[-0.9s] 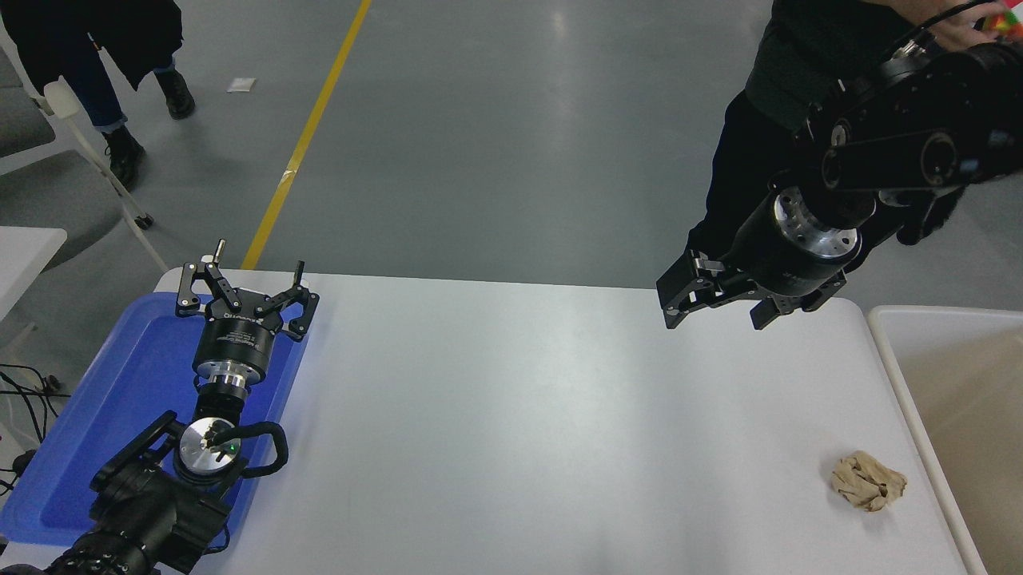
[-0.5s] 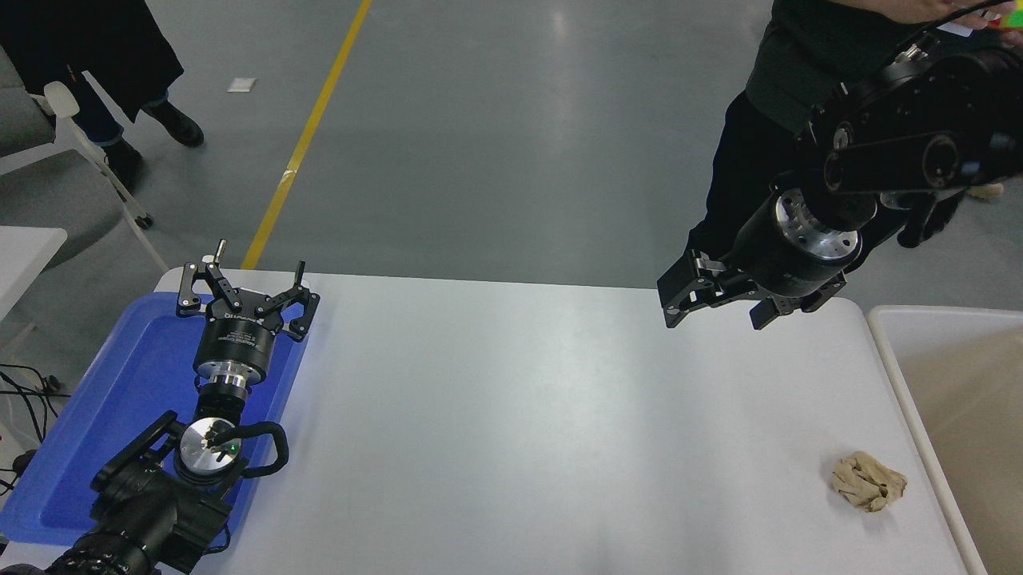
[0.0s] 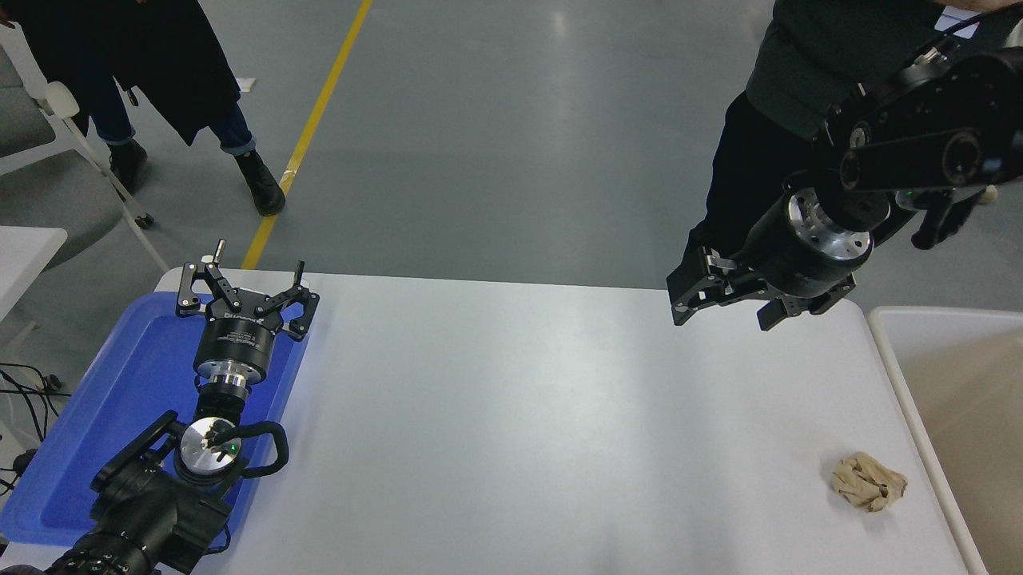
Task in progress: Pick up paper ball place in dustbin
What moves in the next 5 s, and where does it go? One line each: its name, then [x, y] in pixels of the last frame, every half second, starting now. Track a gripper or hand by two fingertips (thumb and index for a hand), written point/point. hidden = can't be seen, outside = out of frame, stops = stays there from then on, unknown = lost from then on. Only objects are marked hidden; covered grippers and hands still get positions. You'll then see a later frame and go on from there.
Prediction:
crumpled brown paper ball: [868, 481] [868, 481] [868, 481] [868, 481] [864, 481] [871, 475] [899, 434] [937, 359] [943, 299] [955, 292] [959, 291]
human hand on the left: outside outside outside outside outside [997, 2]/[1002, 16] [993, 4]/[1005, 18] [976, 6]/[996, 27] [1002, 4]/[1017, 20] [1003, 2]/[1017, 18] [984, 5]/[1011, 28]
robot's right gripper: [684, 314]/[762, 318] [819, 357]/[896, 352] [889, 443]/[961, 436] [871, 468]/[939, 467] [847, 484]/[894, 487] [865, 481]/[865, 481] [902, 430]/[902, 430] [938, 361]/[938, 361] [940, 298]/[940, 298] [956, 289]/[957, 289] [949, 286]/[950, 286]

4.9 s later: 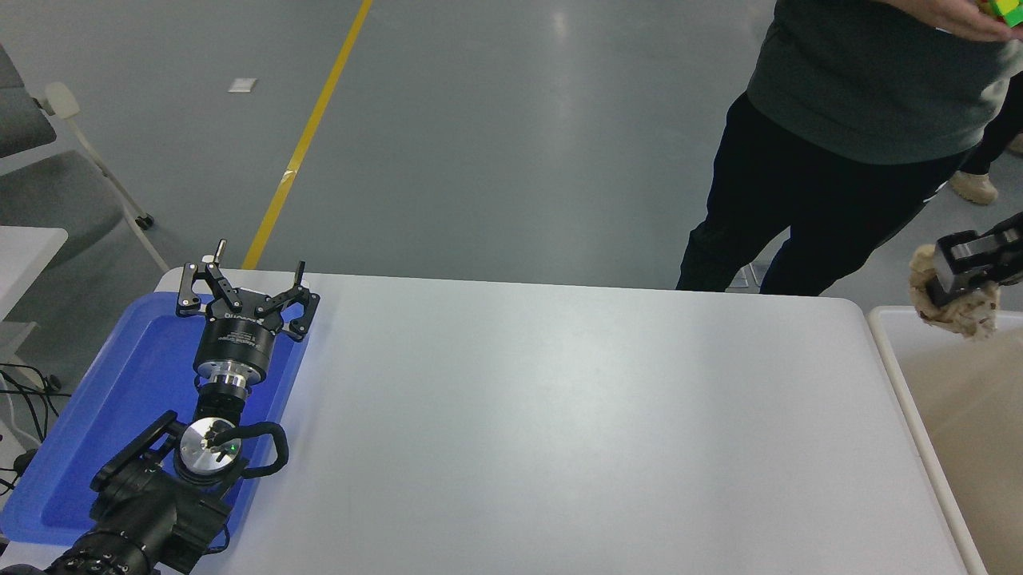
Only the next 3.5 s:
crumpled brown paper ball: [953, 292] [989, 283] hidden hidden hidden hidden hidden hidden
human hand on the left: [983, 5]/[1010, 29] [990, 3]/[1015, 24] [1002, 0]/[1018, 11] stops
robot's right gripper: [951, 287]/[952, 286] [1000, 277]/[1003, 277] outside outside outside outside [998, 360]/outside [902, 235]/[902, 293]

